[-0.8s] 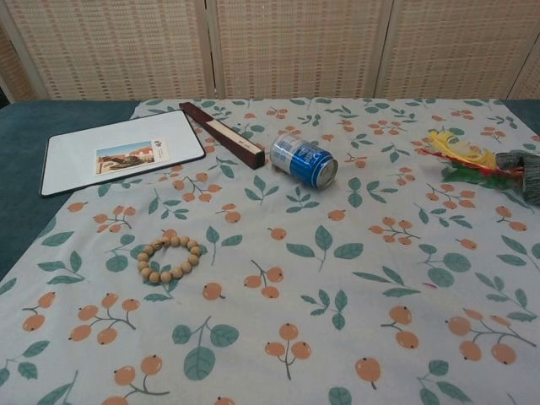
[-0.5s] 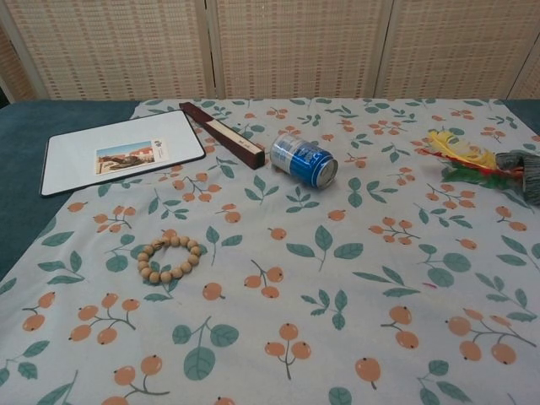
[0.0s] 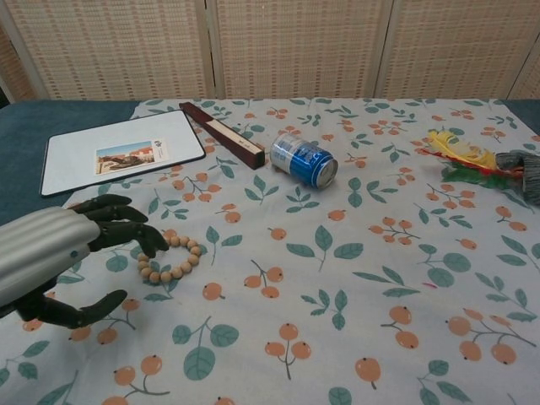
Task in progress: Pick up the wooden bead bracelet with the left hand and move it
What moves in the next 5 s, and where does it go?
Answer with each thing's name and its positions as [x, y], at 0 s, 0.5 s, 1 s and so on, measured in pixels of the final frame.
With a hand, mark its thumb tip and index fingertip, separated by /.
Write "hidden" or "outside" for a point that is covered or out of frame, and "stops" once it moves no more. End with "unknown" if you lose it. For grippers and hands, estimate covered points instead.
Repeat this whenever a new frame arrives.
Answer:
wooden bead bracelet: [169, 259] [169, 259] [165, 259] [111, 193] [61, 147] [38, 144] [69, 55] [65, 121] [67, 143] [73, 149] [80, 150]
left robot hand: [125, 294]/[165, 249] [149, 290]/[167, 256] [146, 279]/[147, 270] [108, 197]/[101, 200] [68, 136]/[56, 150] [28, 124]/[29, 139] [22, 16]/[61, 34] [34, 77]/[62, 111] [51, 117]/[65, 132] [71, 139]/[70, 136] [68, 131]/[86, 138]

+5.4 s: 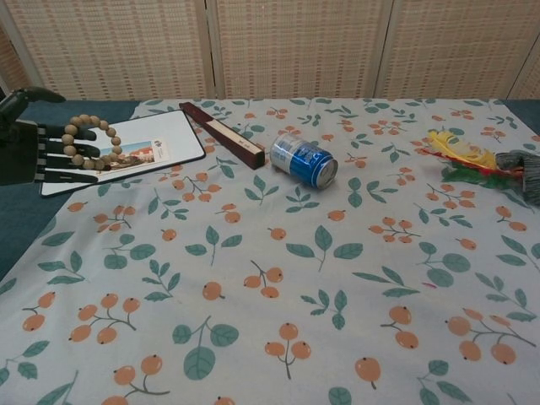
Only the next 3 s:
wooden bead bracelet: [92, 143] [92, 147] [93, 159] [103, 209] [115, 271] [114, 273] [120, 266]
left robot hand: [64, 100]/[94, 137] [74, 121]/[90, 141] [86, 151]/[85, 156] [101, 209]/[102, 206] [114, 282]/[122, 269] [108, 294]/[109, 278] [109, 262]/[126, 244]

